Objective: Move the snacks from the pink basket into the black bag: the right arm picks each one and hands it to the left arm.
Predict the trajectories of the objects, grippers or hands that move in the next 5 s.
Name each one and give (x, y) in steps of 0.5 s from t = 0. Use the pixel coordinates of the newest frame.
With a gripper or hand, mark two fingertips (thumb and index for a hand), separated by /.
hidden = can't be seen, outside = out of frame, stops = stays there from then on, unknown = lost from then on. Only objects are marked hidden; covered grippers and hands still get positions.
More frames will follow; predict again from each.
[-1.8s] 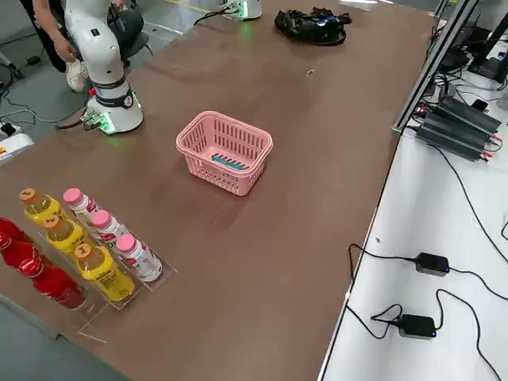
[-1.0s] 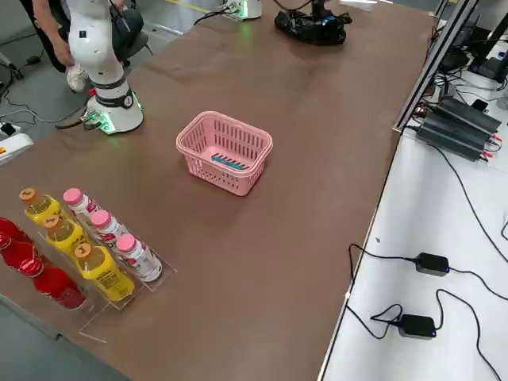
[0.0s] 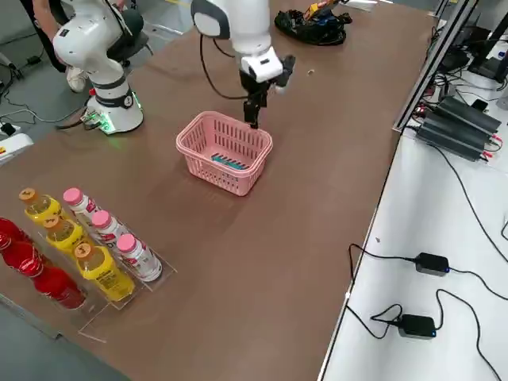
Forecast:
robot's left gripper: (334, 2)/outside (334, 8)/(327, 0) (344, 5)/outside outside outside outside outside outside outside outside outside
robot's right gripper: (255, 127)/(263, 107) (245, 140)/(253, 121) (232, 148)/(239, 129) (223, 156)/(231, 137) (220, 162)/(228, 145) (219, 169)/(228, 153) (221, 169)/(231, 153) (223, 169)/(233, 154) (223, 170)/(232, 157) (225, 170)/(232, 160) (226, 171)/(232, 162)

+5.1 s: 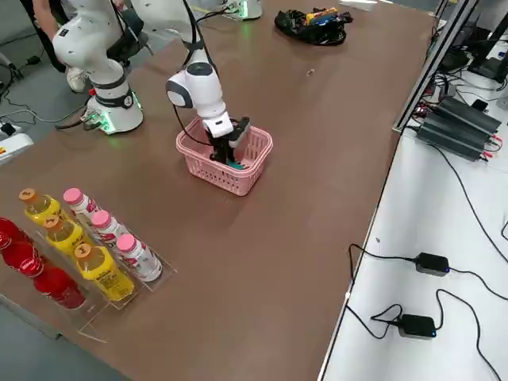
teal snack packet: (228, 164) (228, 163) (230, 162) (232, 162) (233, 161) (245, 140) (256, 119) (269, 95) (287, 59) (304, 23) (315, 1)
robot's right gripper: (226, 172)/(232, 162) (228, 170)/(232, 165) (228, 170)/(232, 165) (230, 170)/(233, 165) (233, 165)/(235, 160) (245, 145)/(246, 139) (245, 135)/(246, 128) (273, 98)/(271, 92) (300, 45)/(296, 41) (312, 8)/(308, 4) outside

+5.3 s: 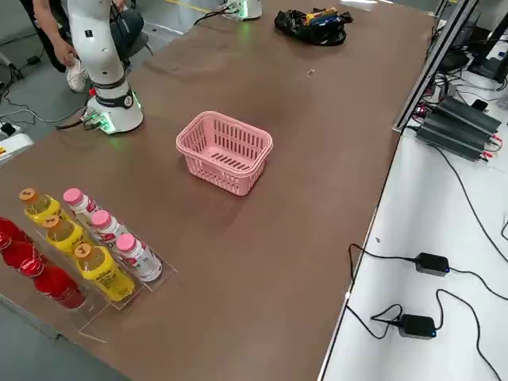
hand on the left: (77, 56)/(73, 64) (77, 56)/(73, 64) (77, 56)/(74, 64) (77, 56)/(74, 64) (79, 55)/(75, 62) (80, 53)/(77, 61) (81, 49)/(78, 55) (82, 32)/(80, 38) (81, 27)/(78, 33) (79, 22)/(76, 28) (78, 17)/(75, 24)
hand on the right: (116, 6)/(120, 12) (116, 6)/(120, 12) (116, 6)/(120, 12) (116, 6)/(120, 12) (114, 7)/(118, 13) (113, 8)/(116, 13) (113, 12)/(115, 18) (117, 27)/(115, 34) (124, 25)/(124, 31) (131, 23)/(134, 28) (138, 22)/(143, 27)
robot's left gripper: outside outside outside outside outside outside outside outside outside (323, 5)/outside (328, 4)/outside
robot's right gripper: outside outside outside outside outside outside outside outside (326, 16)/(323, 2) (297, 49)/(299, 33) (272, 76)/(279, 59)

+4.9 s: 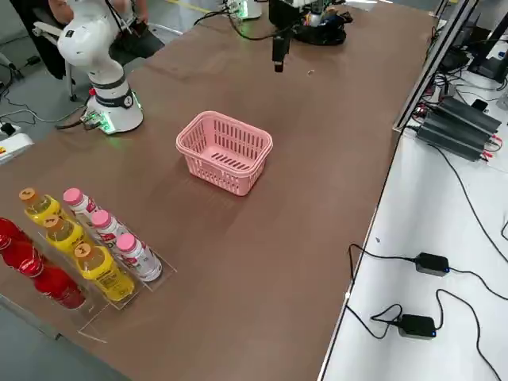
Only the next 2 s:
hand on the left: (78, 17)/(75, 24) outside outside outside (67, 31)/(63, 36)
robot's left gripper: (326, 4)/outside (337, 1)/outside outside outside outside
robot's right gripper: (278, 71)/(284, 54) (244, 88)/(257, 69) (245, 57)/(258, 38) (248, 40)/(261, 22) (241, 55)/(255, 37)

